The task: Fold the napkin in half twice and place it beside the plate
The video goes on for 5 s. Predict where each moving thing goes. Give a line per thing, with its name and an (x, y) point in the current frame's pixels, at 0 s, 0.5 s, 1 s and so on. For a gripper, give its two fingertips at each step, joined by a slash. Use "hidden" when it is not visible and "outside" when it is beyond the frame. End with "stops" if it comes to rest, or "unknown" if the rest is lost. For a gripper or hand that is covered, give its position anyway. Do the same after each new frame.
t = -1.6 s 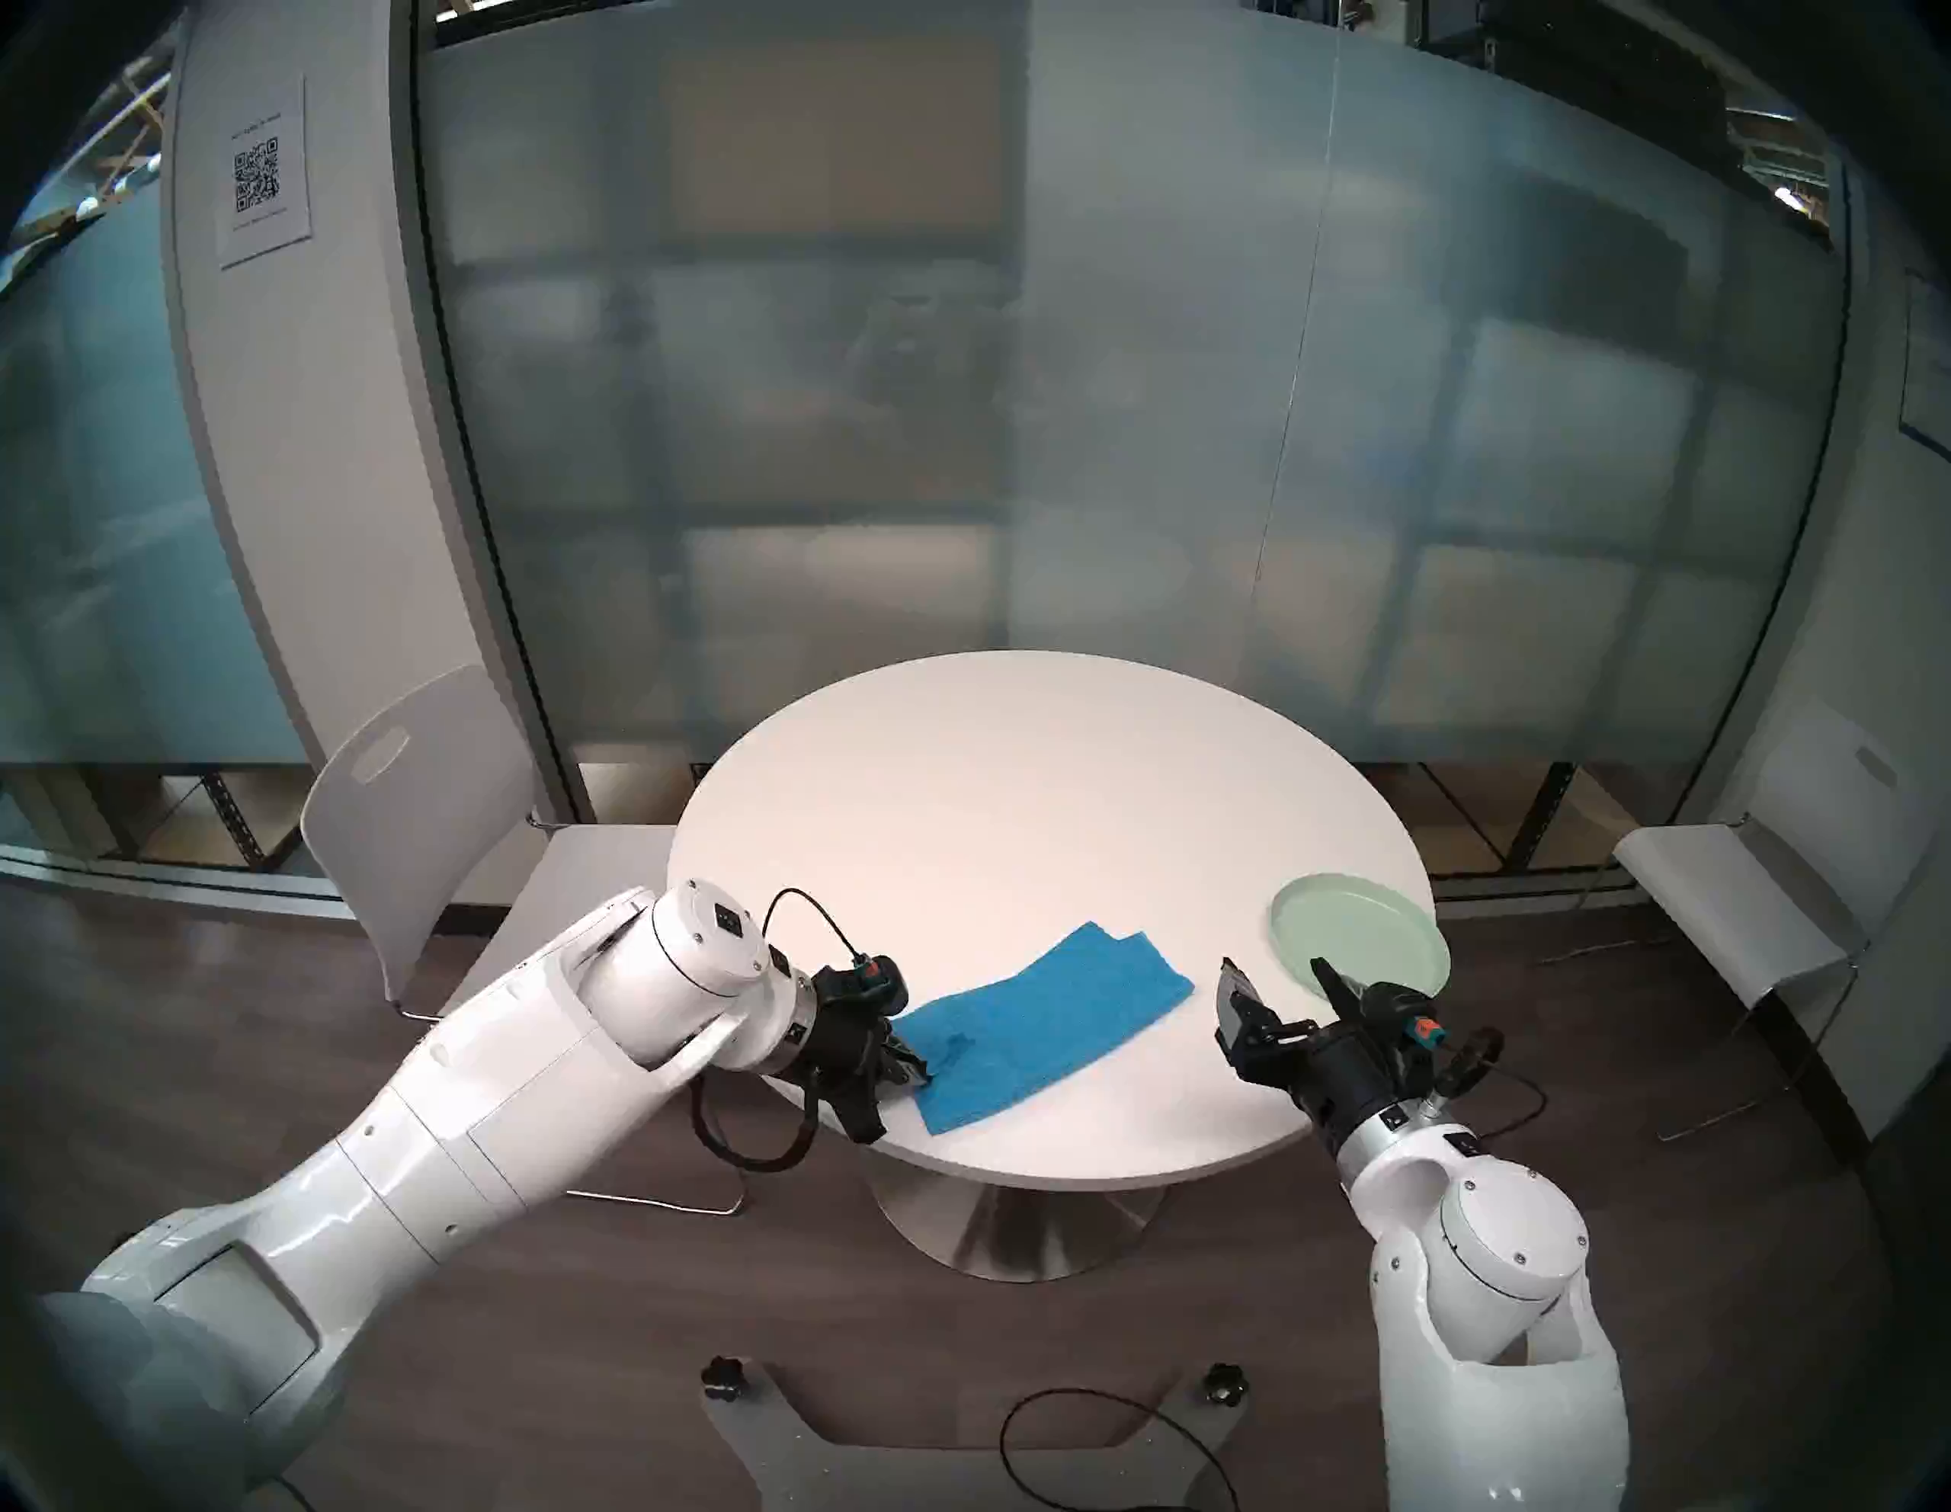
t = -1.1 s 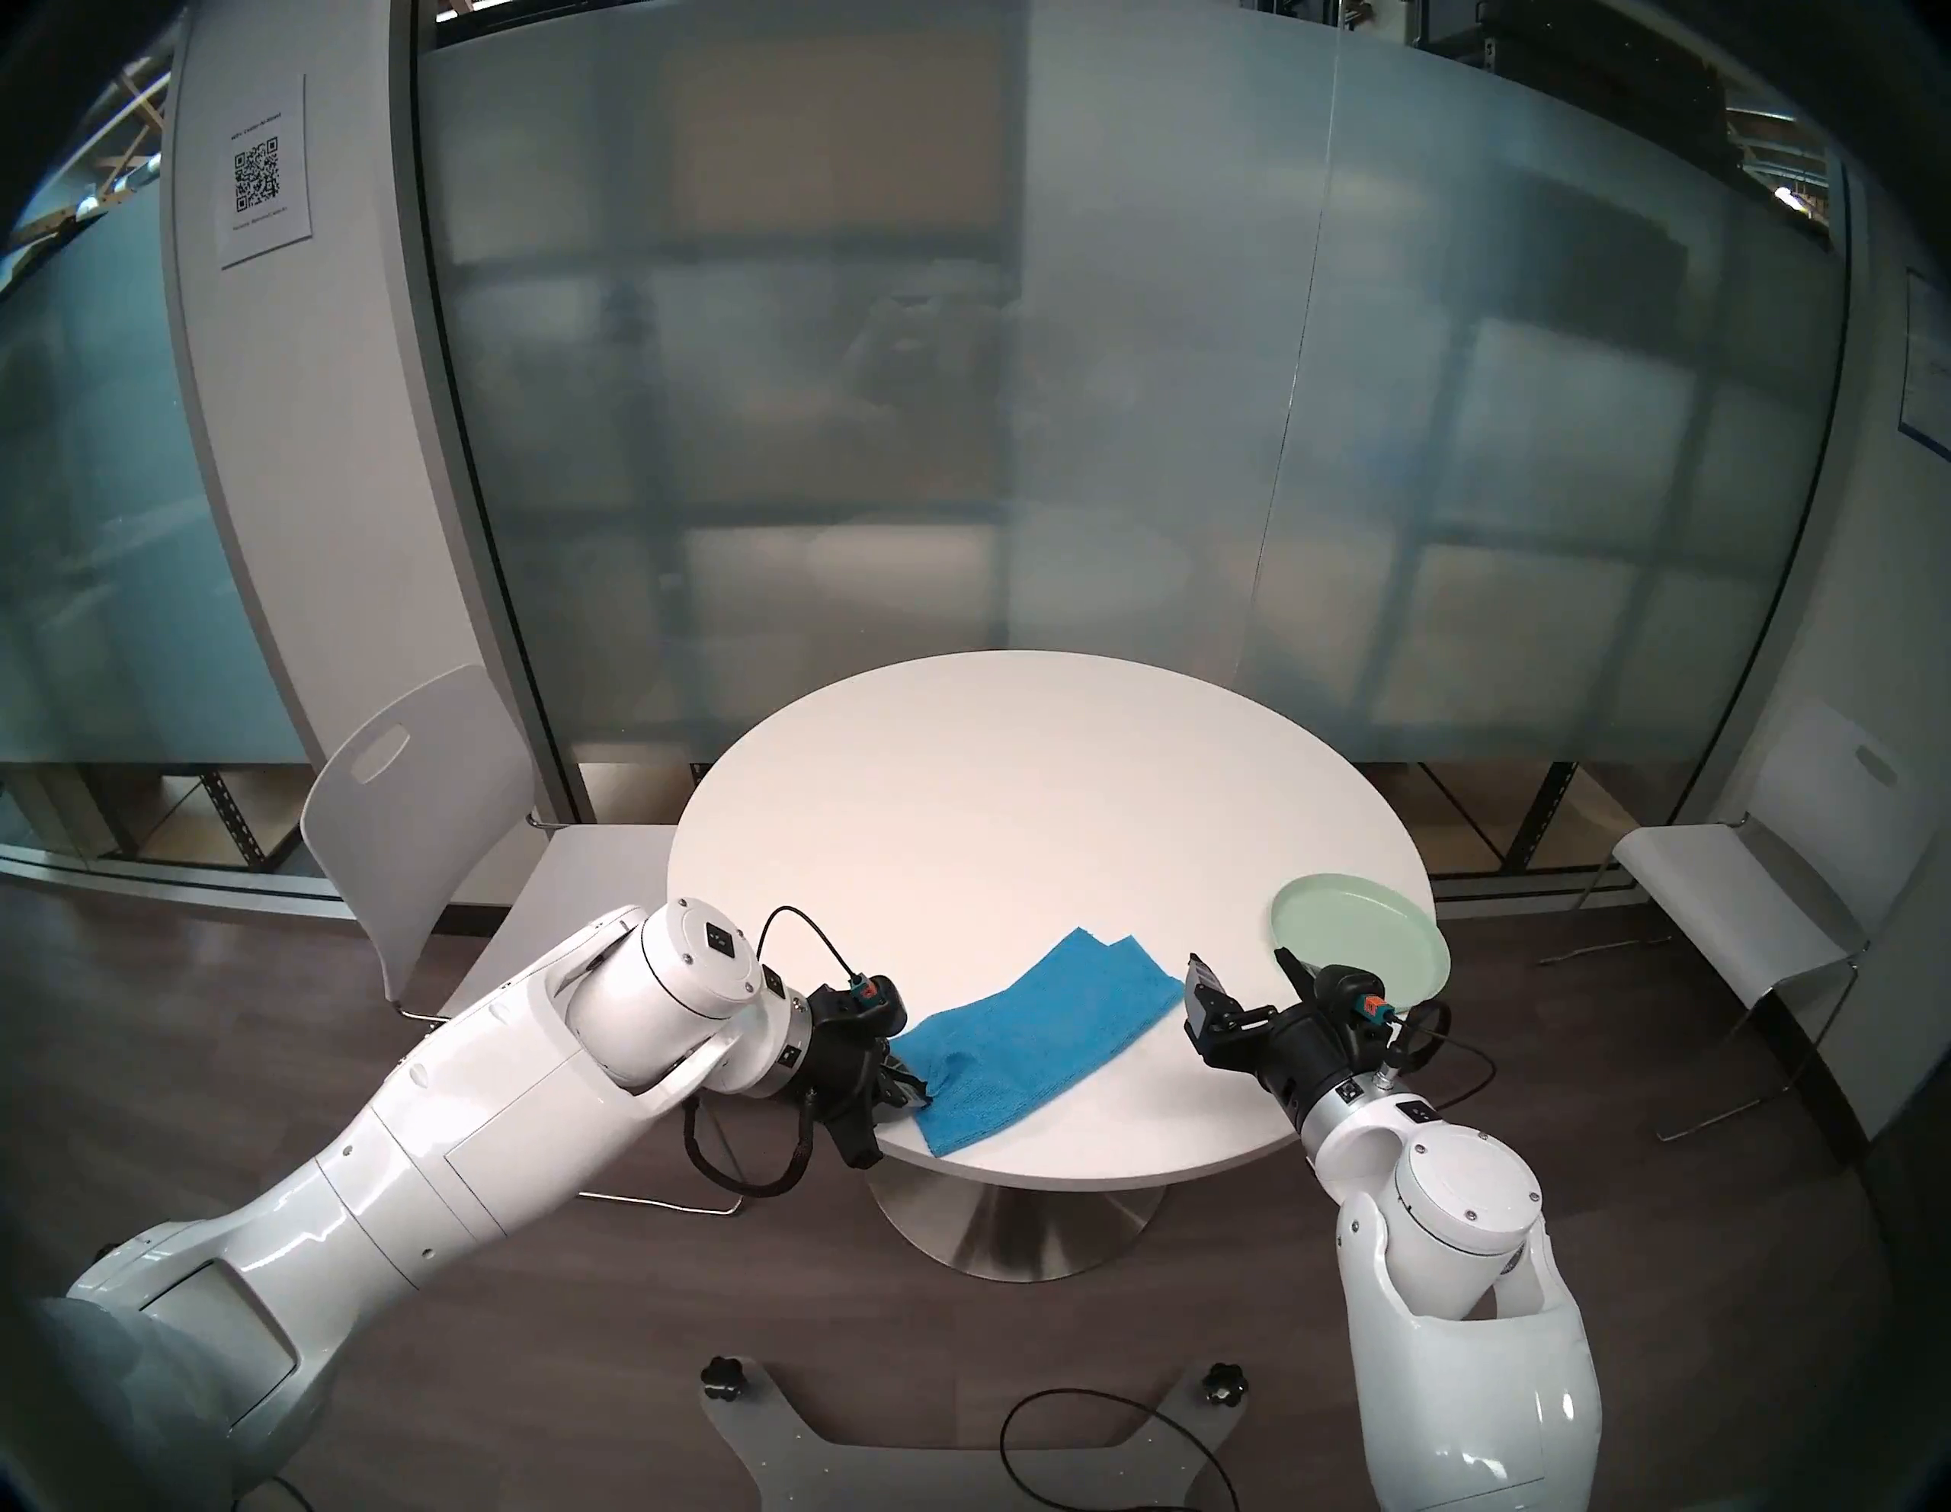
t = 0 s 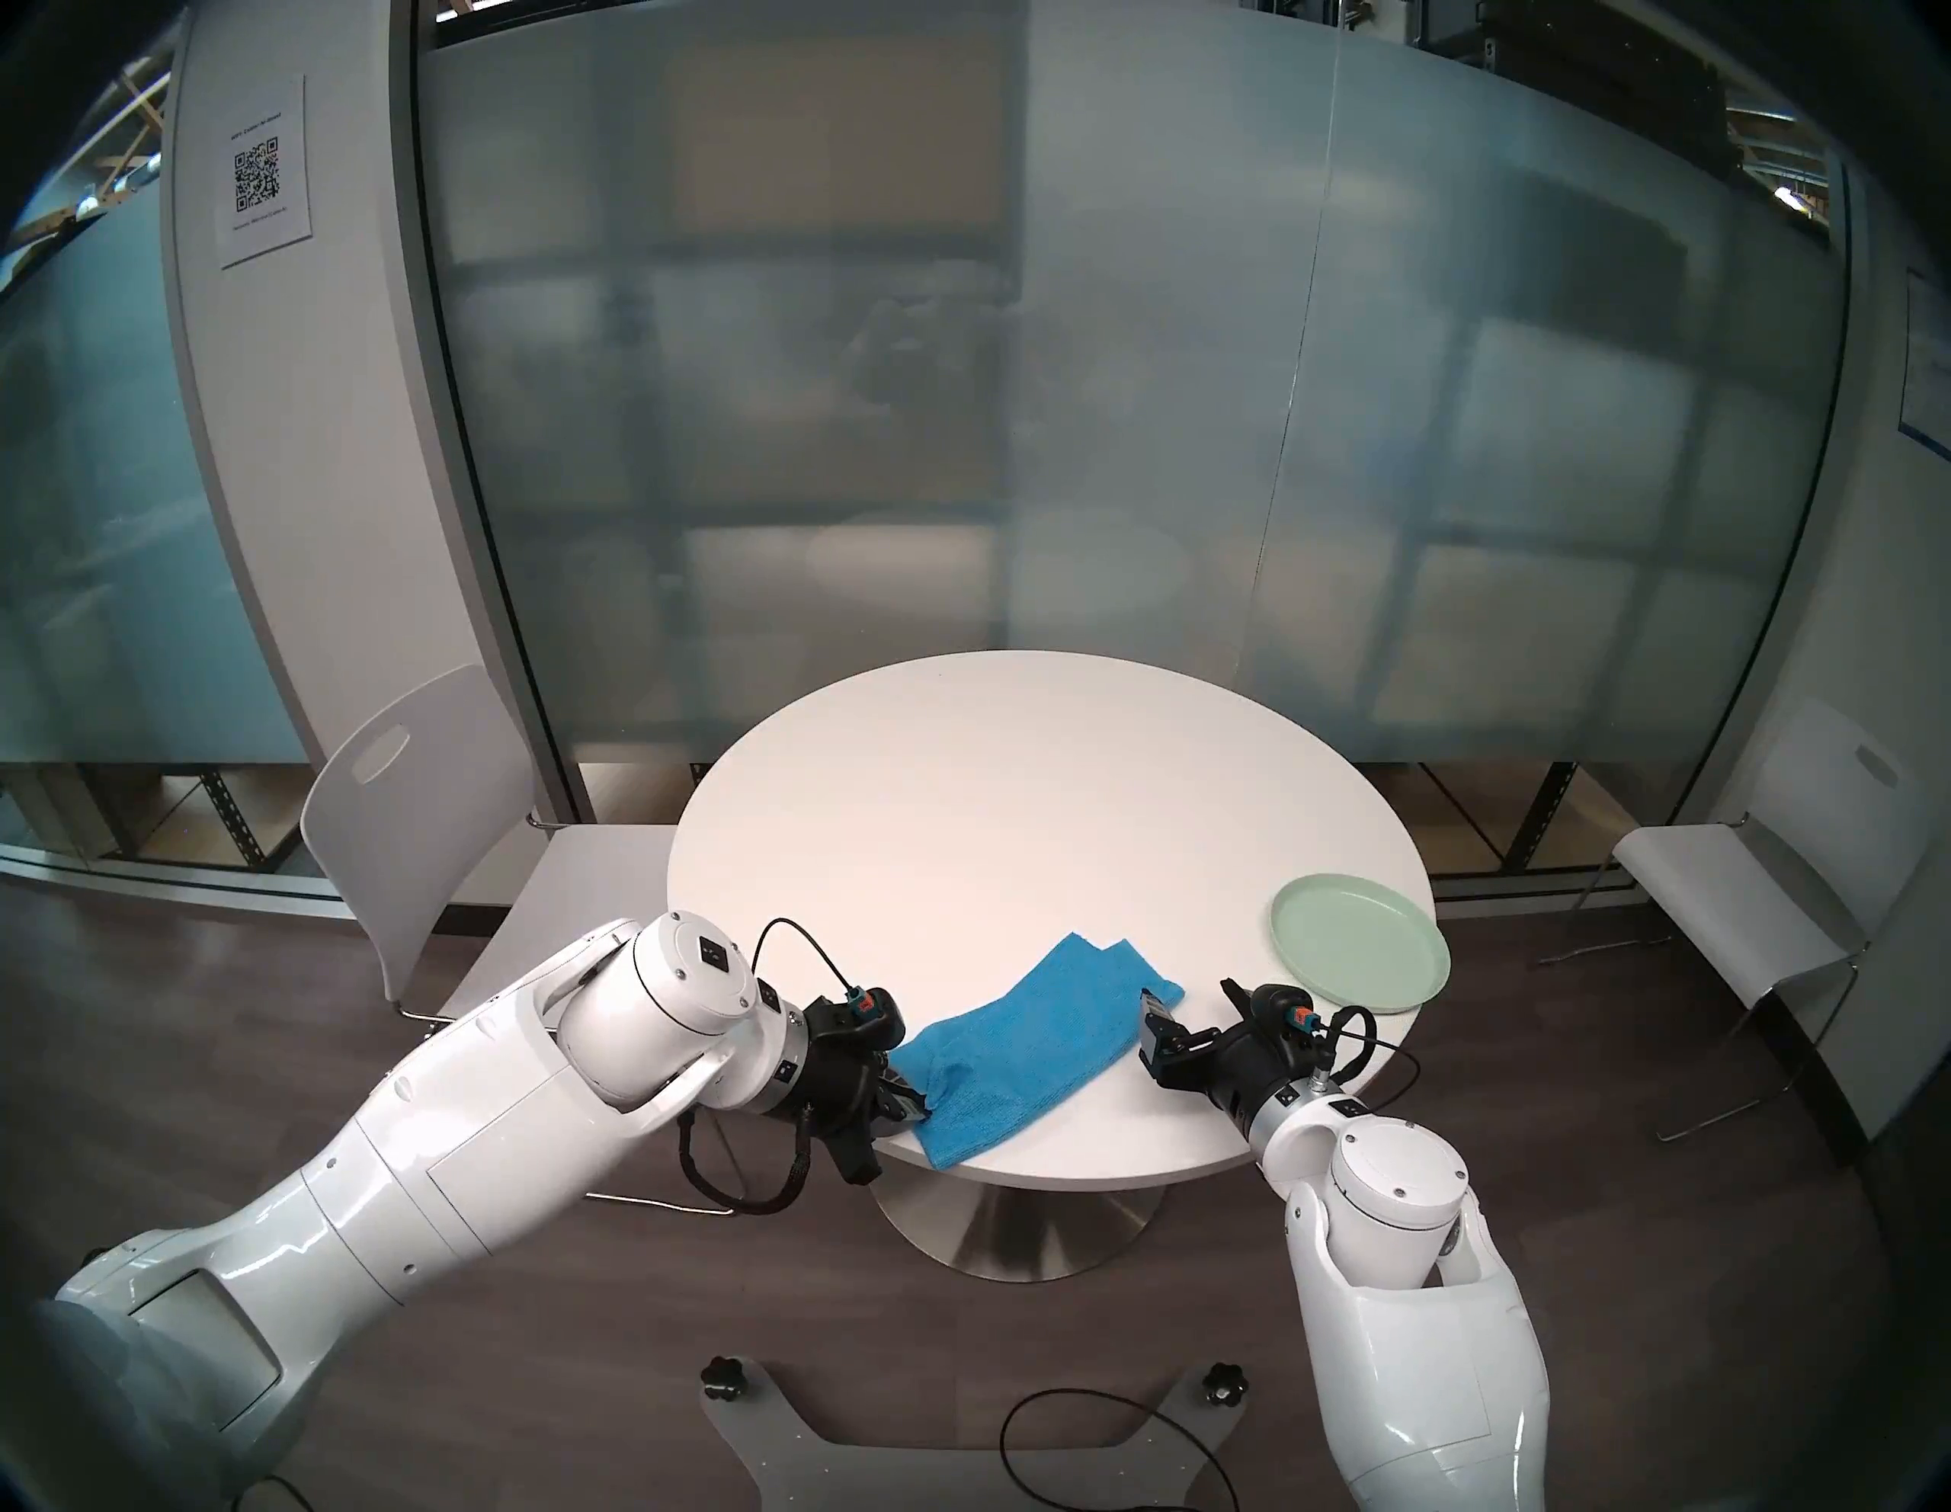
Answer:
robot's left gripper: (920, 1101)/(926, 1117) (918, 1102)/(924, 1119) (916, 1102)/(923, 1118) (914, 1100)/(920, 1116) (911, 1098)/(917, 1115) (917, 1099)/(923, 1115) (931, 1094)/(937, 1111) (939, 1088)/(944, 1104) (952, 1078)/(957, 1094) (970, 1073)/(975, 1090) (976, 1072)/(981, 1089)
robot's right gripper: (1218, 986)/(1141, 992) (1202, 996)/(1127, 1002) (1196, 994)/(1121, 999) (1177, 997)/(1102, 1006) (1155, 997)/(1115, 1003) (1164, 982)/(1139, 985) (1135, 995)/(1111, 999) (1092, 995)/(1071, 1000) (1055, 1036)/(1036, 1042) (1033, 1068)/(1014, 1074) (1025, 1046)/(1005, 1051)

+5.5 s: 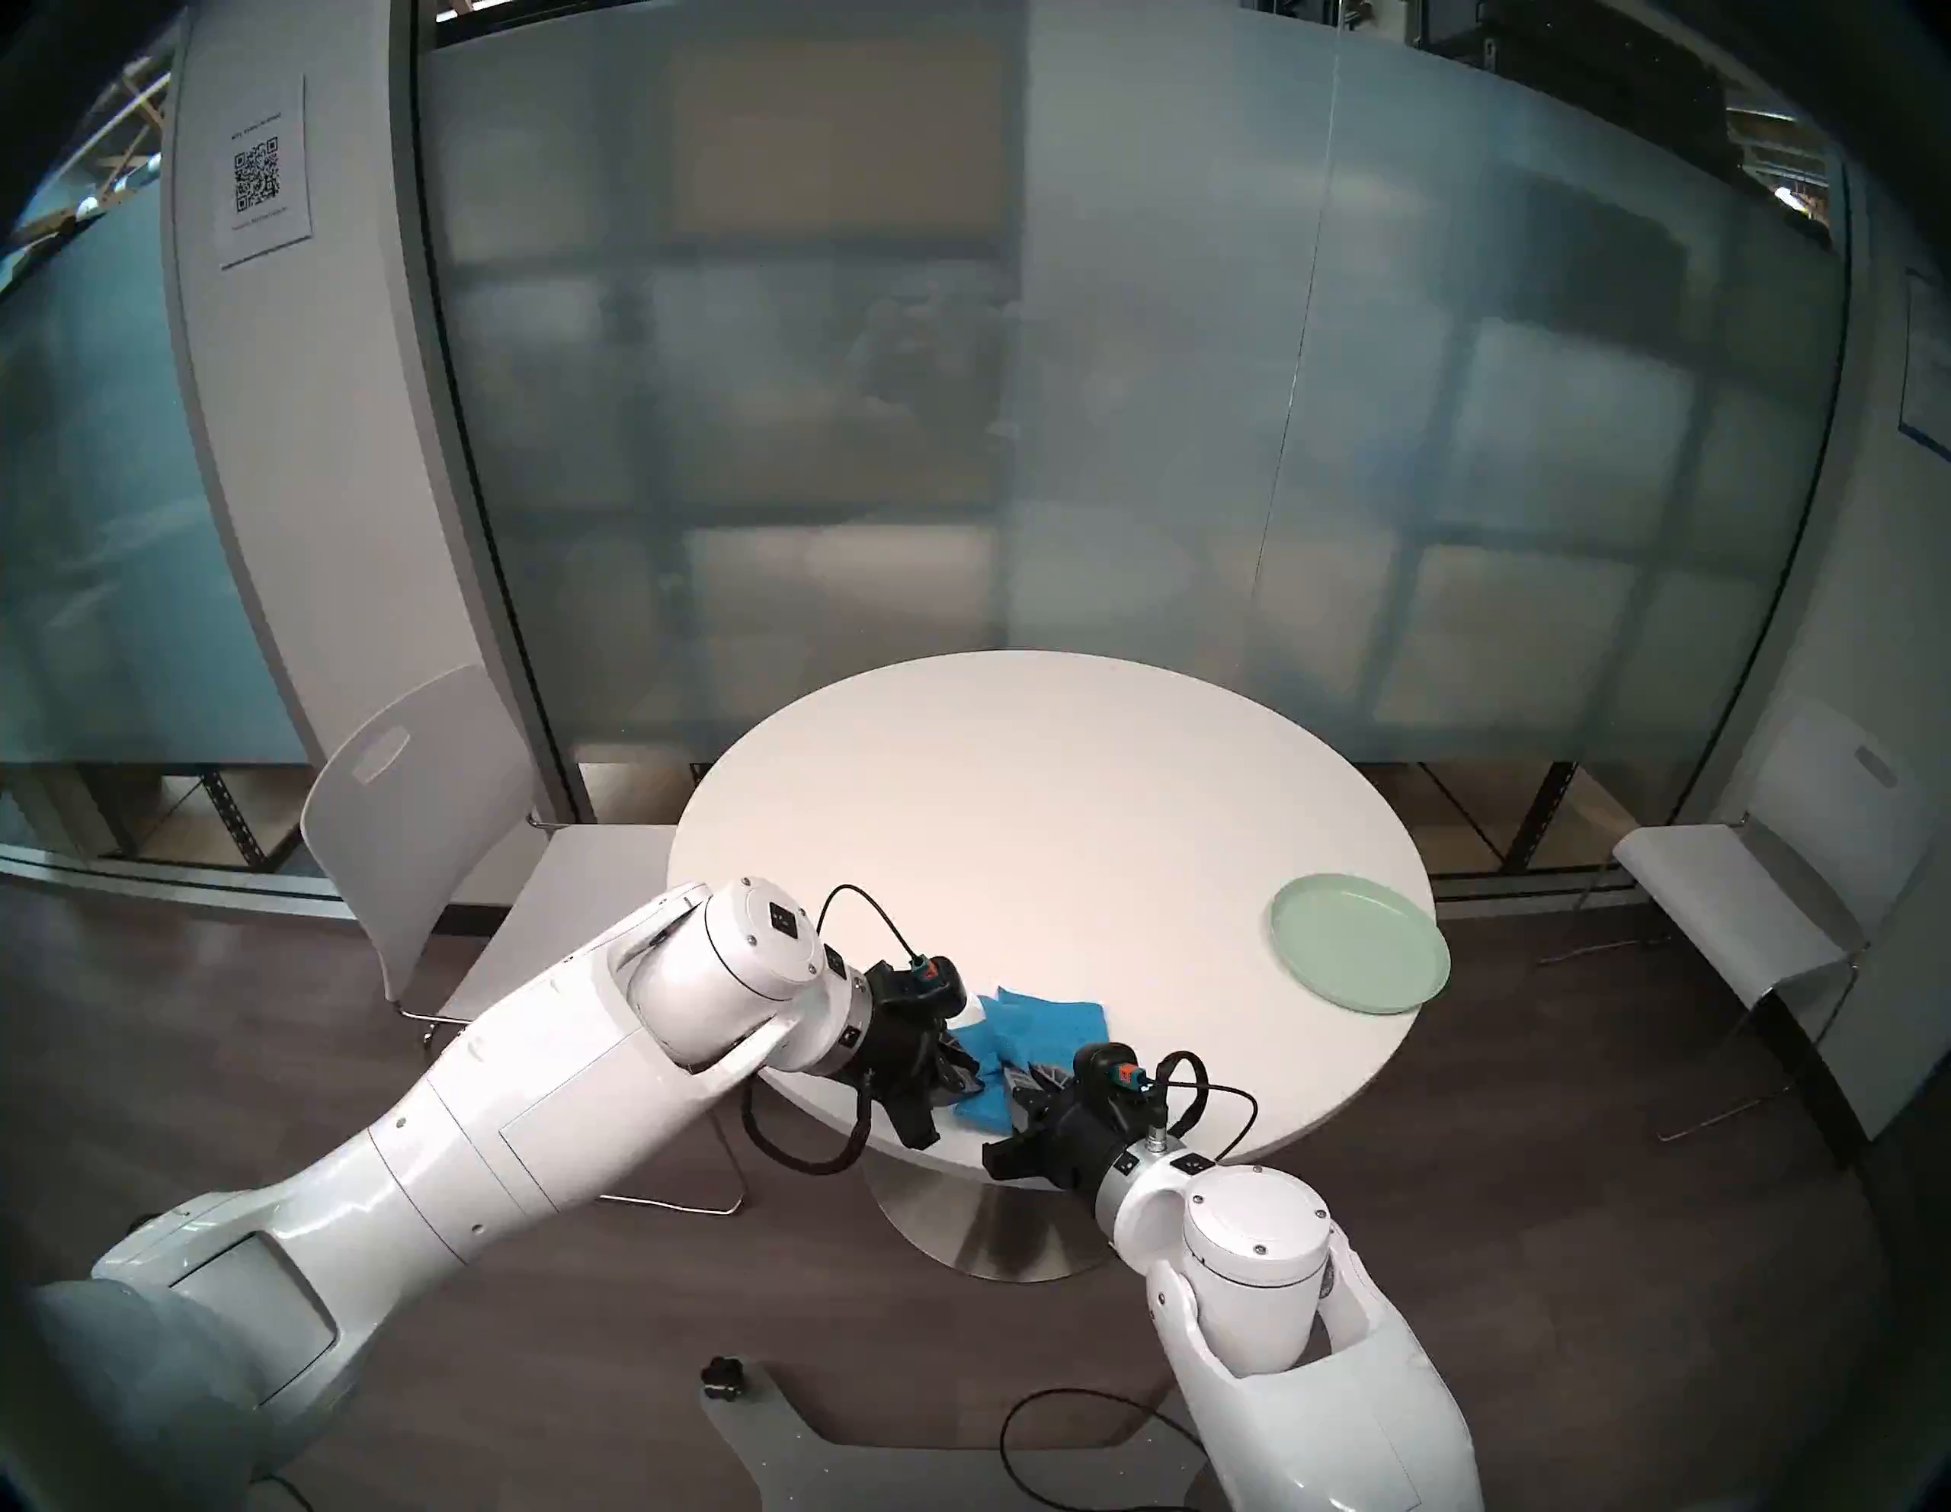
robot's left gripper: (975, 1066)/(981, 1084) (960, 1035)/(982, 1097) (931, 998)/(963, 1075) (983, 1036)/(992, 1060) (990, 1063)/(991, 1066) (998, 1058)/(999, 1061) (1003, 1048)/(1004, 1051) (980, 1048)/(981, 1050) (945, 1026)/(948, 1033) (995, 1033)/(998, 1041) (1012, 1044)/(1015, 1053)

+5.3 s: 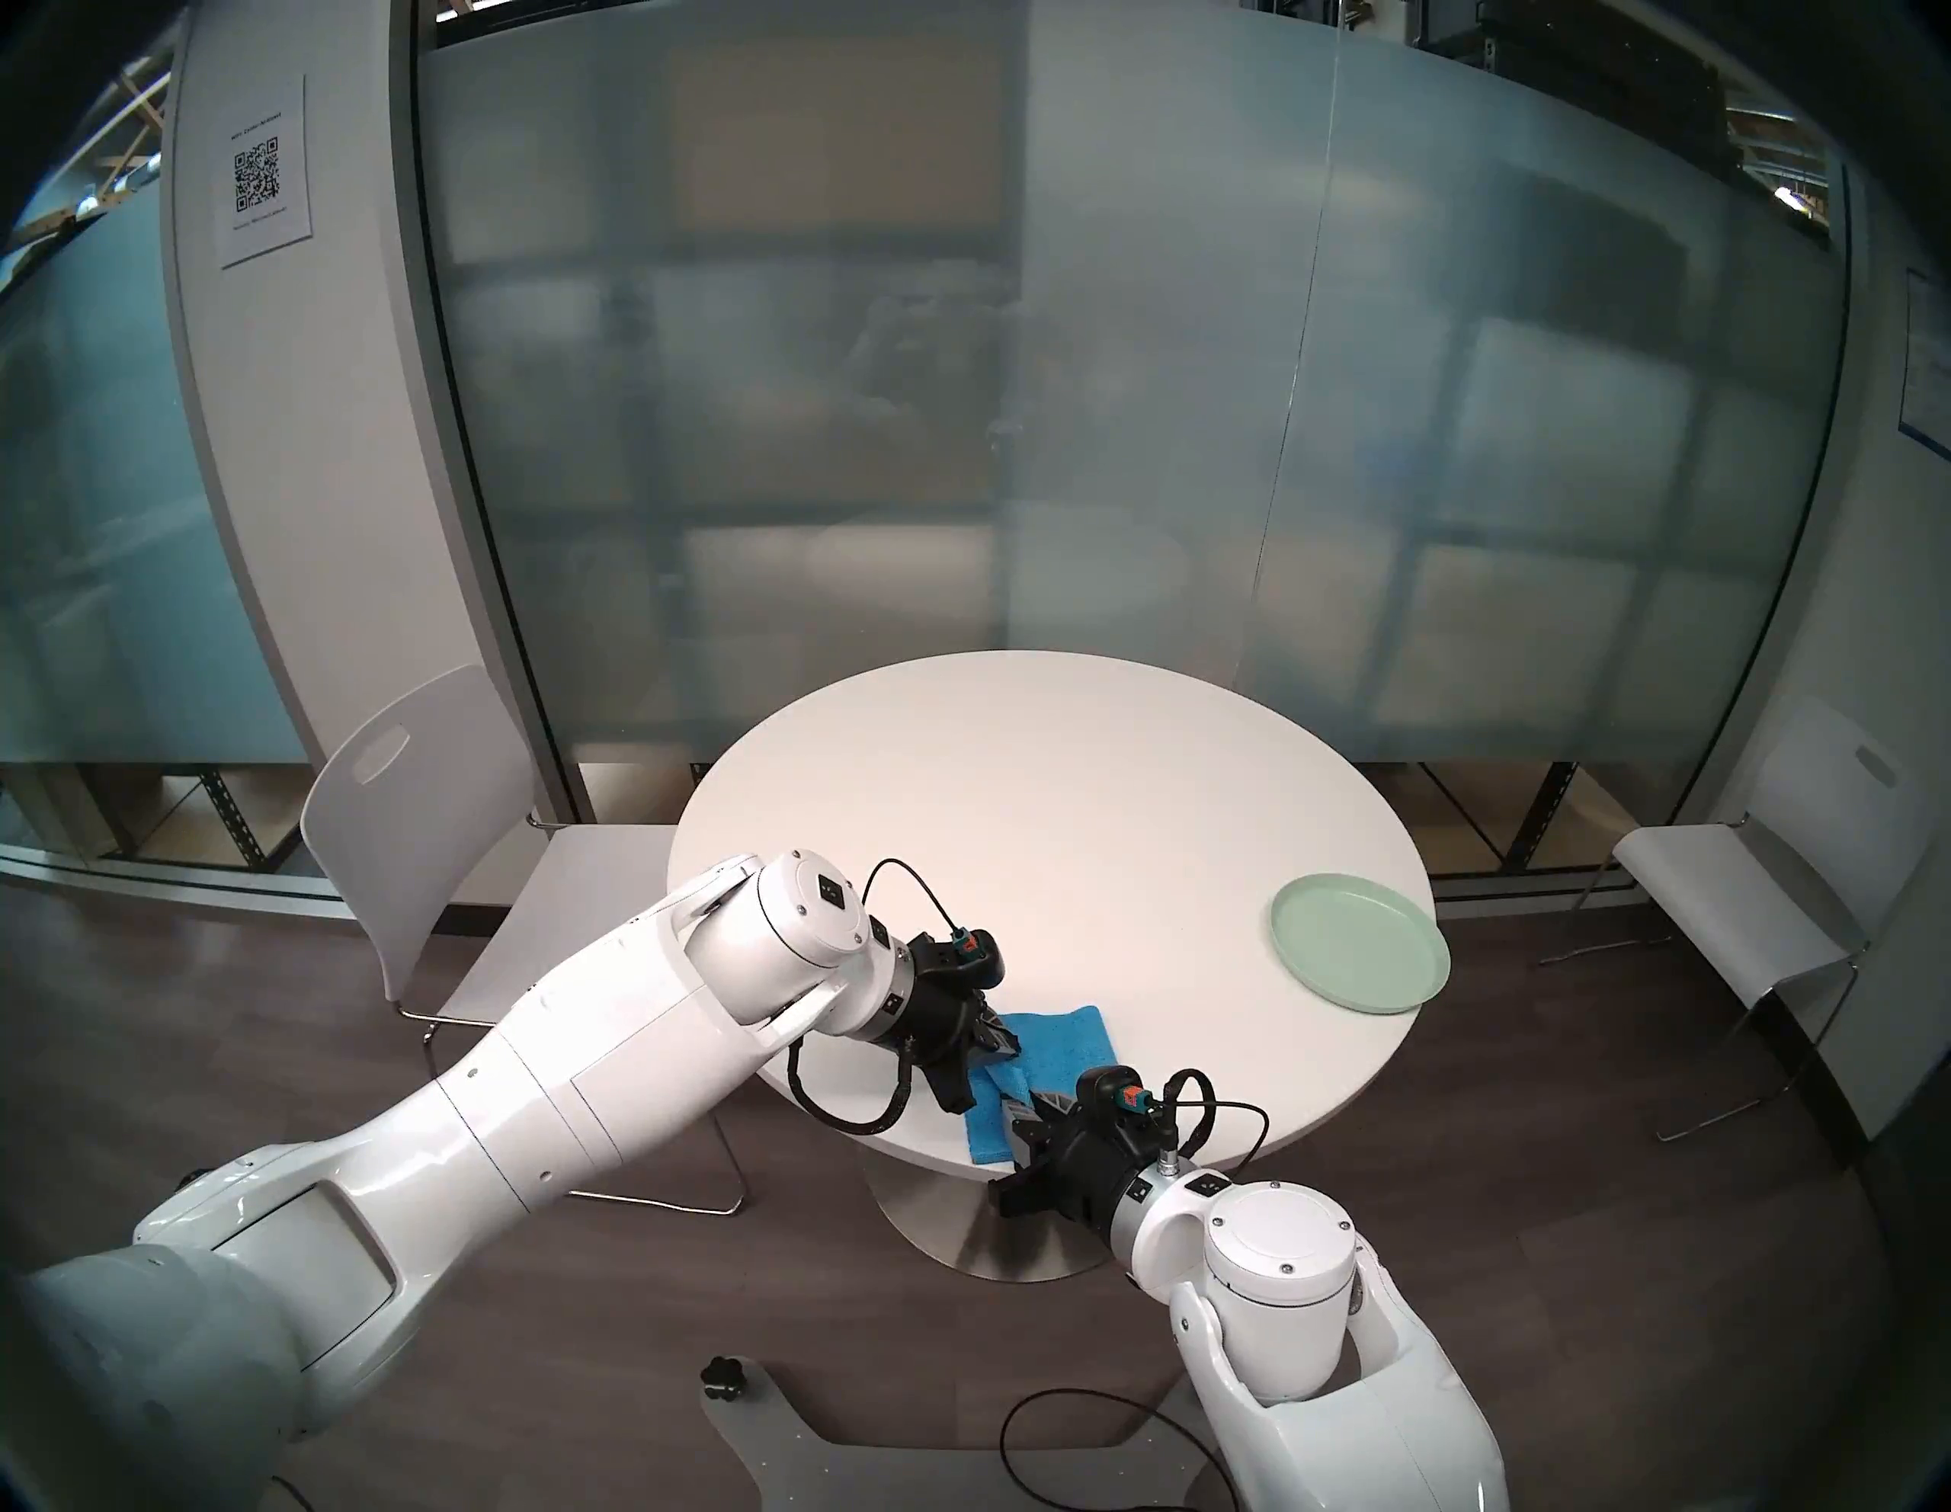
robot's right gripper: (1017, 1091)/(996, 1099) (1043, 1102)/(993, 1121) (1122, 1057)/(1041, 1080) (1147, 1073)/(1066, 1092) (1214, 1044)/(1134, 1054) (1243, 1057)/(1168, 1064) (1233, 1059)/(1168, 1067) (1219, 1075)/(1156, 1084) (1201, 1084)/(1138, 1092) (1181, 1078)/(1123, 1087) (1156, 1083)/(1120, 1089)

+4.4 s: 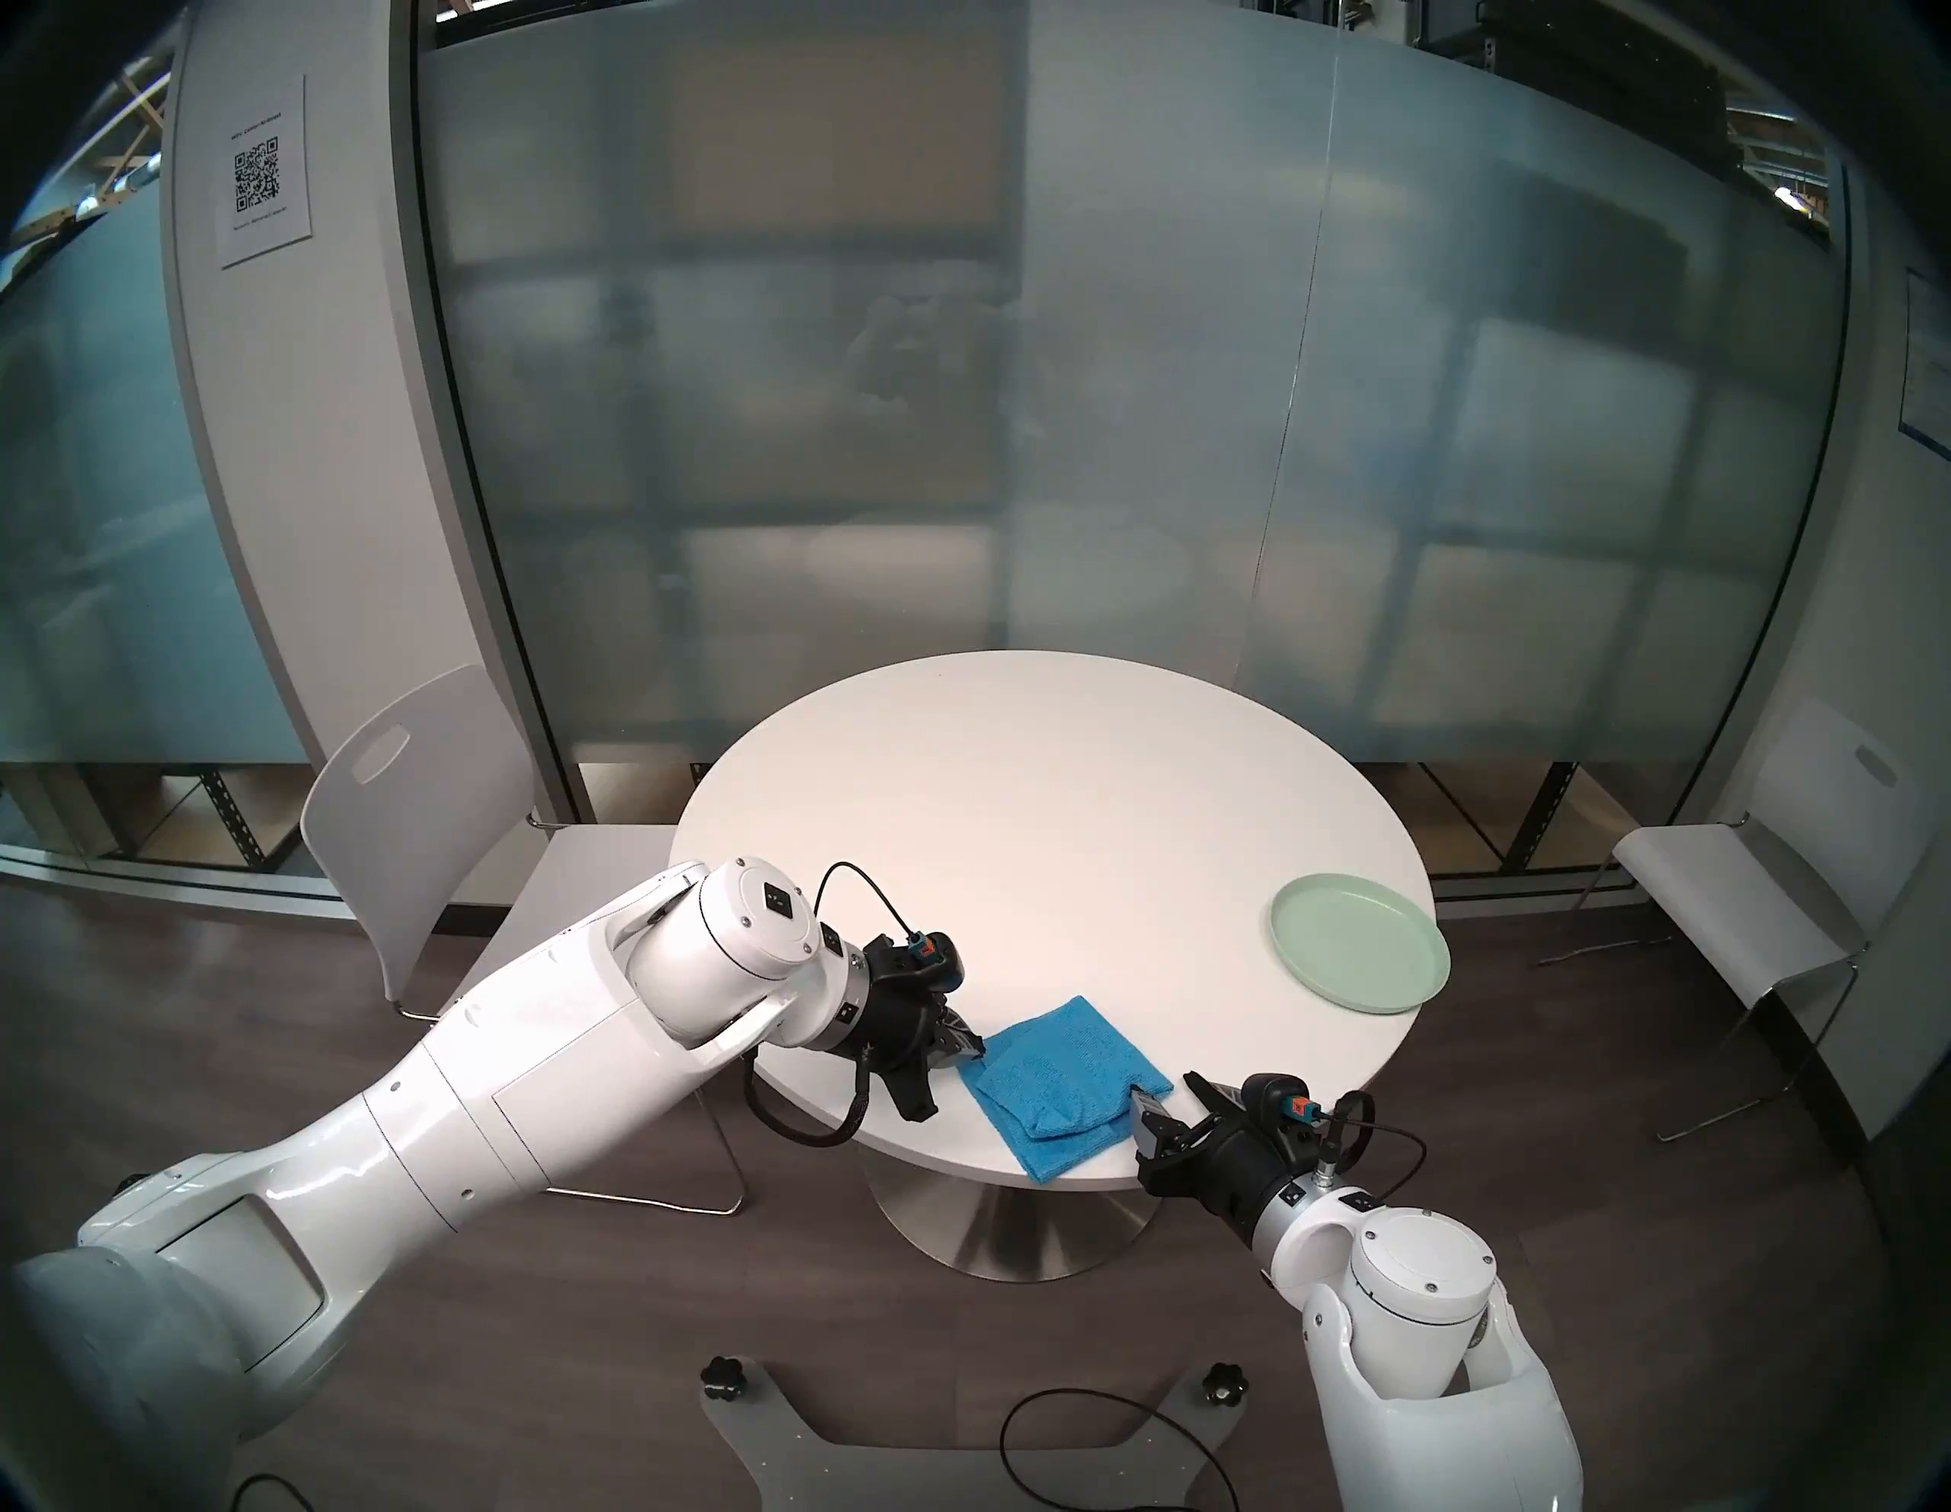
blue cloth napkin: (1064, 1085) (1061, 1085) (1064, 1082) (1094, 1052) (1121, 1011) (1126, 972) (1109, 964) (1100, 967) (1091, 969) (1149, 1033) (1171, 1033)
robot's right gripper: (1187, 1079)/(1126, 1088) (1158, 1083)/(1119, 1089) (1157, 1075)/(1142, 1078) (1167, 1043)/(1164, 1043) (1184, 980)/(1181, 981) (1158, 938)/(1155, 939) (1212, 944)/(1209, 945) (1162, 944)/(1159, 945) (1135, 947)/(1131, 948) (1203, 1036)/(1200, 1036) (1236, 1044)/(1233, 1044)

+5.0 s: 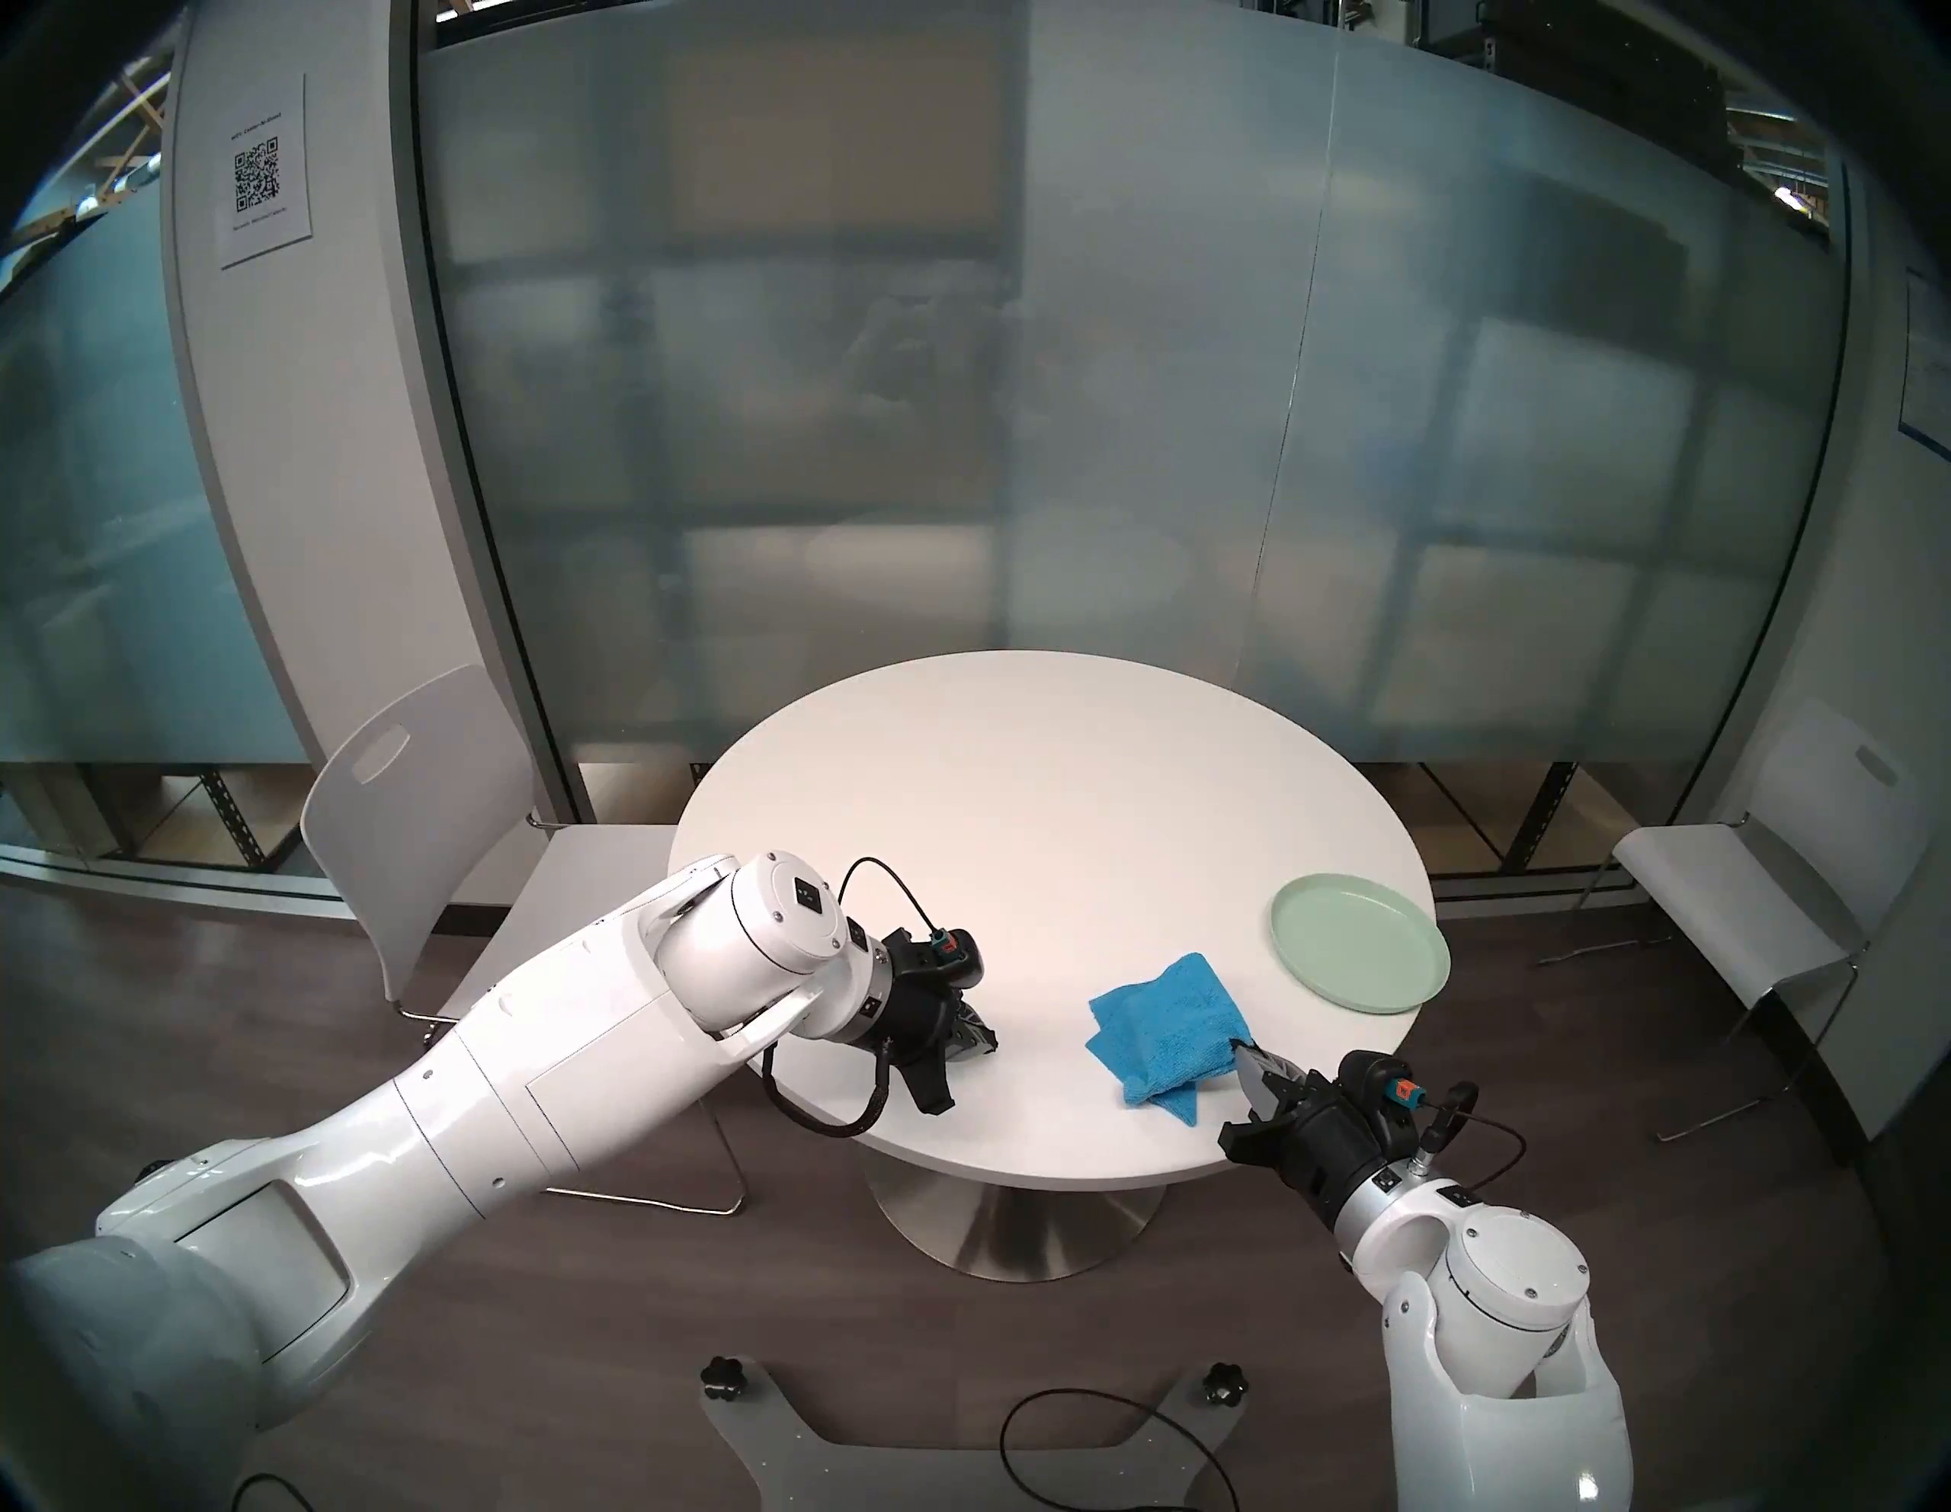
blue cloth napkin: (1171, 1033) (1201, 1049) (1238, 1064) (1253, 1070) (1177, 1027) (1178, 1035) (1179, 1043) (1203, 1059) (1227, 1078) stops
robot's left gripper: (991, 1038)/(992, 1043) (1001, 1036)/(1003, 1041) (1007, 1033)/(1009, 1039) (1014, 1034)/(1015, 1039) (1007, 1036)/(1009, 1042) (986, 1035)/(988, 1040) (972, 1029)/(974, 1035) (986, 1034)/(988, 1039) (992, 1035)/(993, 1041) (1028, 1024)/(1030, 1030) (1138, 1032)/(1139, 1038)
robot's right gripper: (1236, 1044)/(1233, 1044) (1267, 1077)/(1264, 1077) (1304, 1098)/(1301, 1098) (1324, 1086)/(1321, 1086) (1199, 984)/(1195, 984) (1144, 928)/(1140, 929) (1212, 1015)/(1209, 1015) (1265, 1077)/(1262, 1077) (1295, 1104)/(1292, 1104) (1310, 1127)/(1307, 1127) (1290, 1139)/(1287, 1139)

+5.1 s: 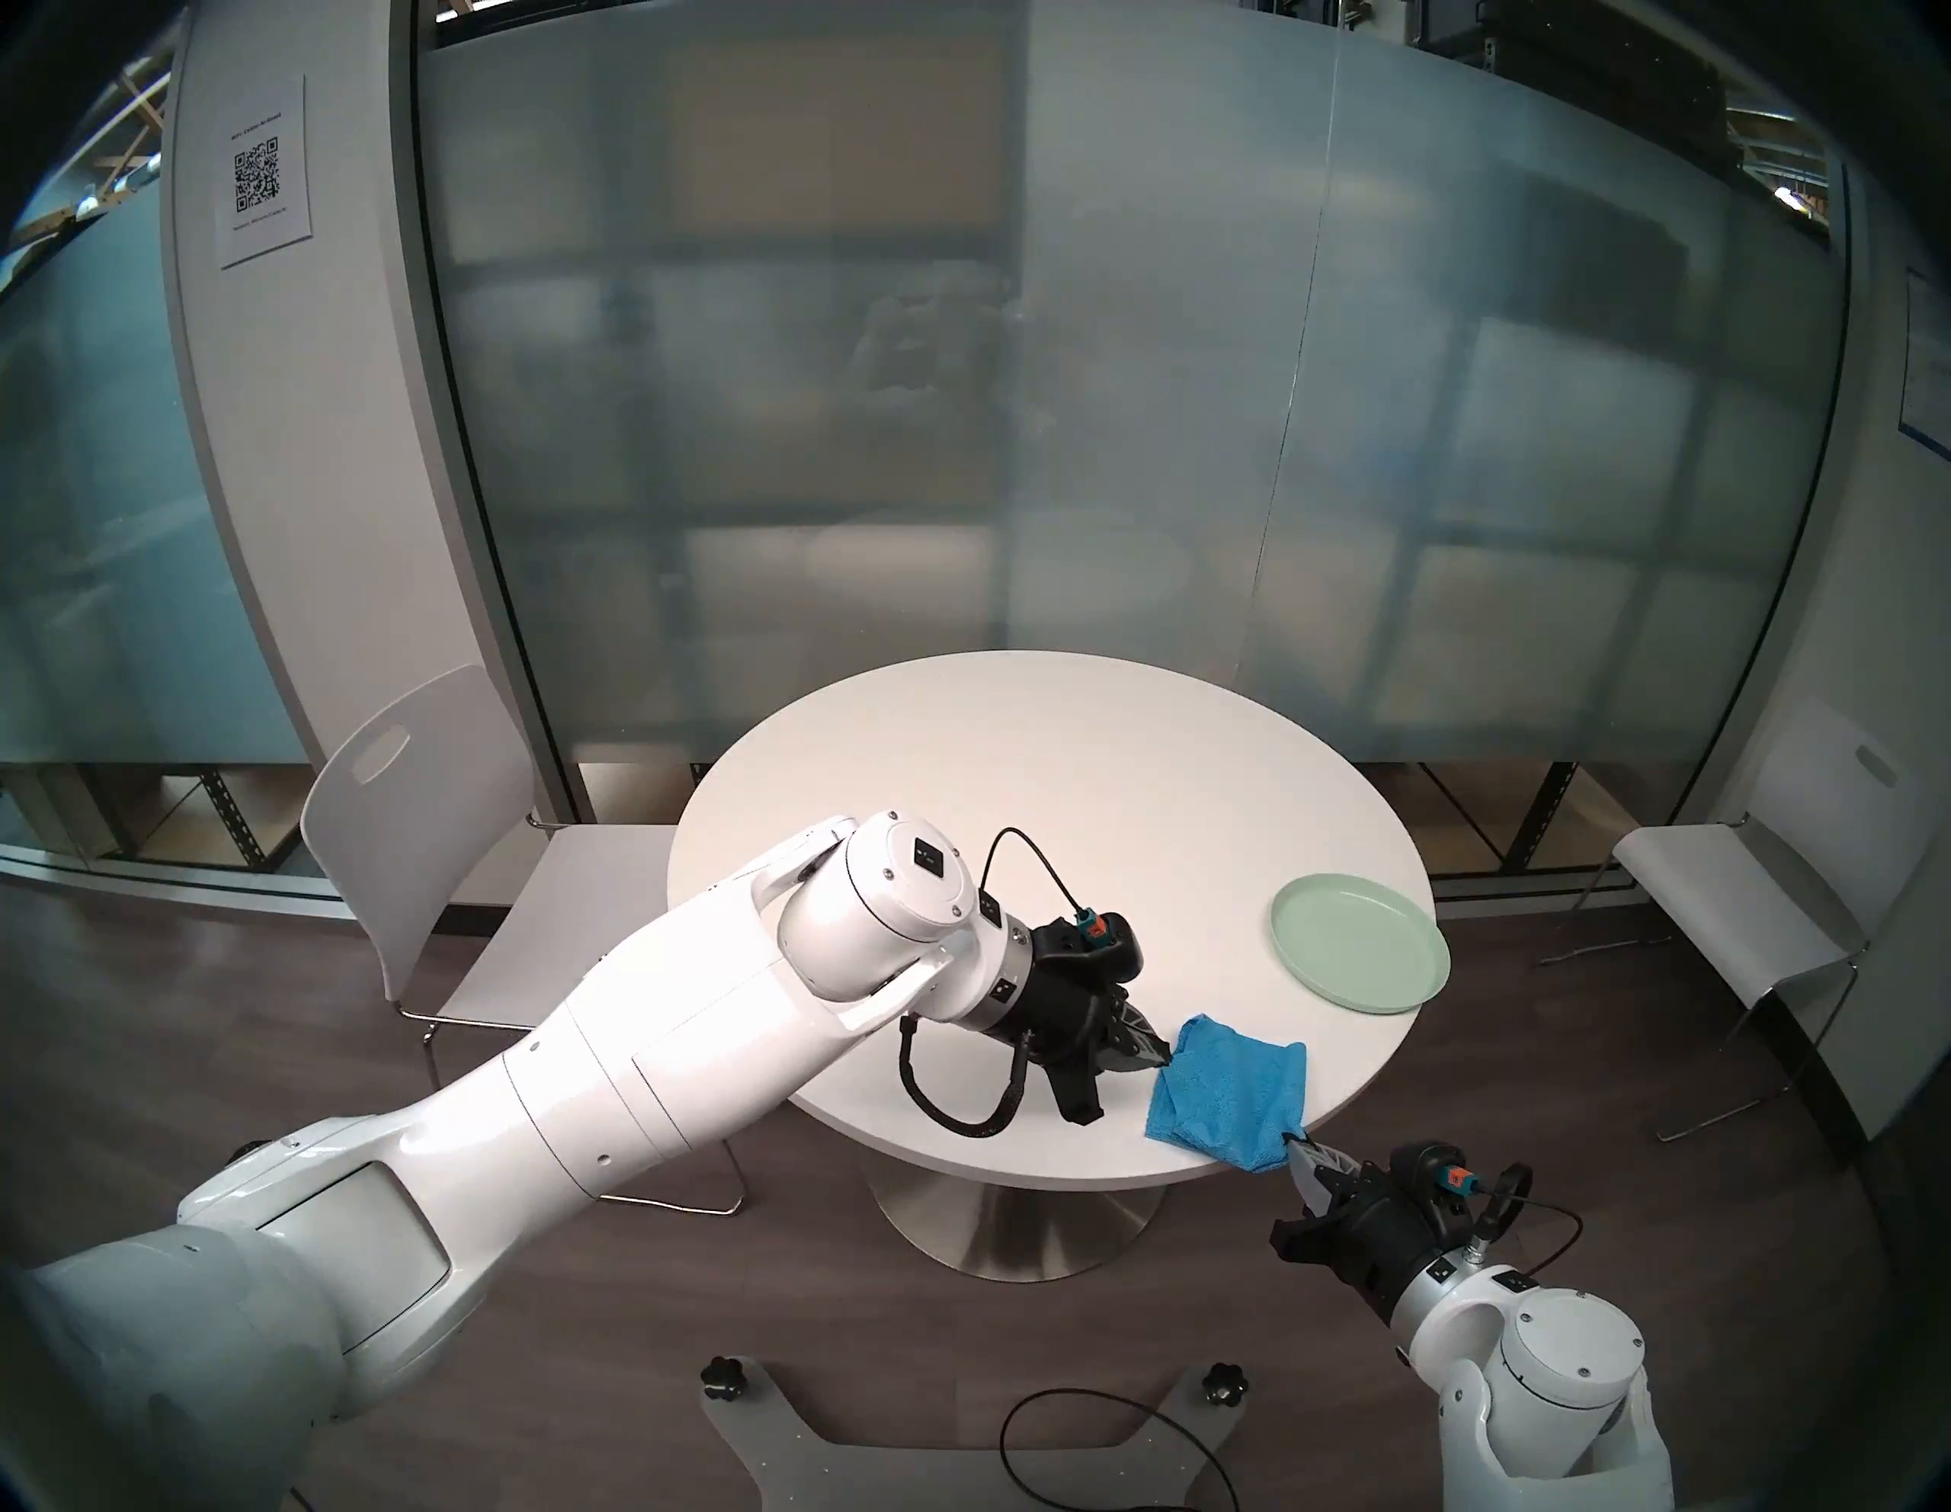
blue cloth napkin: (1229, 1091) (1225, 1091) (1225, 1088) (1222, 1091) (1225, 1091) (1222, 1091) (1216, 1088) (1201, 1086) (1164, 1079) (1113, 1070) (1042, 1051)
robot's left gripper: (1165, 1052)/(1166, 1058) (1223, 1113)/(1224, 1118) (1214, 1086)/(1214, 1090) (1214, 1114)/(1214, 1117) (1209, 1112)/(1210, 1115) (1198, 1121)/(1199, 1125) (1177, 1124)/(1177, 1127) (1156, 1113)/(1157, 1117) (1130, 1110)/(1130, 1113) (1063, 1095)/(1063, 1098) (990, 1074)/(991, 1077)
robot's right gripper: (1288, 1137)/(1285, 1137) (1279, 1127)/(1276, 1127) (1271, 1119)/(1268, 1119) (1272, 1122)/(1269, 1122) (1275, 1125)/(1272, 1125) (1274, 1127)/(1271, 1127) (1279, 1127)/(1261, 1127) (1337, 1128)/(1314, 1129) (1375, 1130)/(1350, 1130) (1368, 1101)/(1344, 1101) (1359, 1073)/(1335, 1073)

